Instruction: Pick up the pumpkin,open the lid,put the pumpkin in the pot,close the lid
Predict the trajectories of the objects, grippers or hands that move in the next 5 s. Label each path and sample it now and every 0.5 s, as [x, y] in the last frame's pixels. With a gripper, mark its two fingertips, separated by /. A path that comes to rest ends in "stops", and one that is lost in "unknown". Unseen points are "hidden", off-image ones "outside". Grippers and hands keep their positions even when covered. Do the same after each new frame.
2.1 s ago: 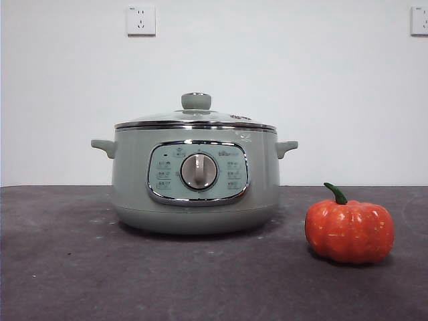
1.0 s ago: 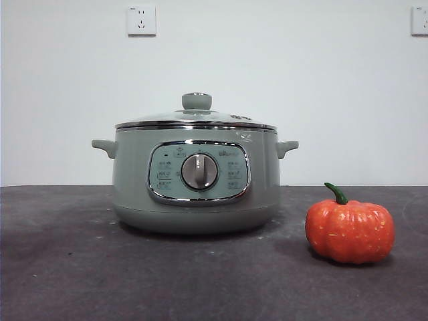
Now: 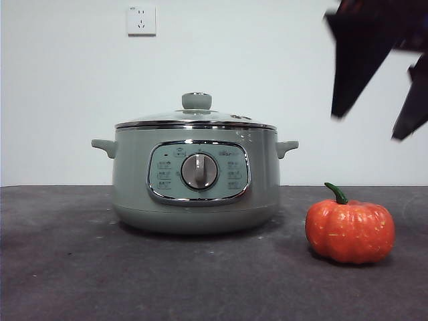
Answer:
orange pumpkin: [350, 229] [350, 229] [352, 229] [348, 182] [363, 80] [383, 5] [383, 5] [383, 5] [383, 5] [346, 15] [273, 42]
glass pot lid with knob: [195, 116] [195, 116] [195, 116] [195, 116] [195, 116] [195, 116] [195, 116] [195, 116] [191, 103] hidden hidden
left gripper: outside outside outside outside outside [157, 62]/[195, 40] [181, 108]/[220, 99] [183, 108]/[216, 103] [180, 91]/[208, 88] outside outside
right gripper: [337, 117]/[397, 139] [316, 212]/[378, 211] [314, 228]/[375, 221] [313, 177]/[370, 171] outside outside outside outside outside outside [248, 27]/[300, 41]

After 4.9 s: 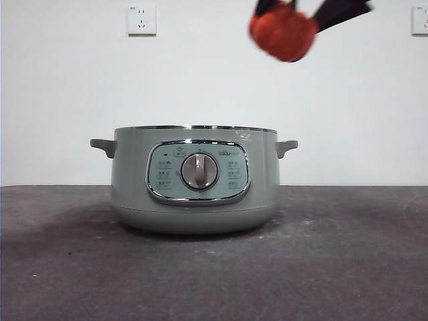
orange pumpkin: [283, 31] [204, 118] hidden hidden hidden hidden hidden hidden hidden hidden hidden
glass pot lid with knob: hidden hidden hidden hidden [130, 16] [173, 67] [187, 96] [193, 110] [195, 114] stops
left gripper: outside outside outside outside outside [160, 47]/[192, 44] [176, 80]/[205, 78] [182, 98]/[211, 96] [184, 104]/[212, 102] [183, 104]/[216, 100] [161, 64]/[198, 56]
right gripper: [257, 15]/[311, 31] [182, 111]/[226, 114] [176, 154]/[219, 155] [173, 132]/[217, 131] outside outside outside outside outside outside outside

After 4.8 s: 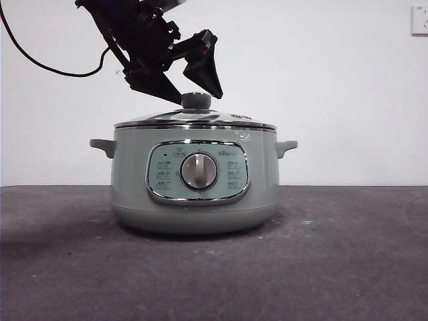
left gripper: [183, 104]/[220, 98] [134, 14]/[170, 6] outside outside outside outside outside outside outside outside outside

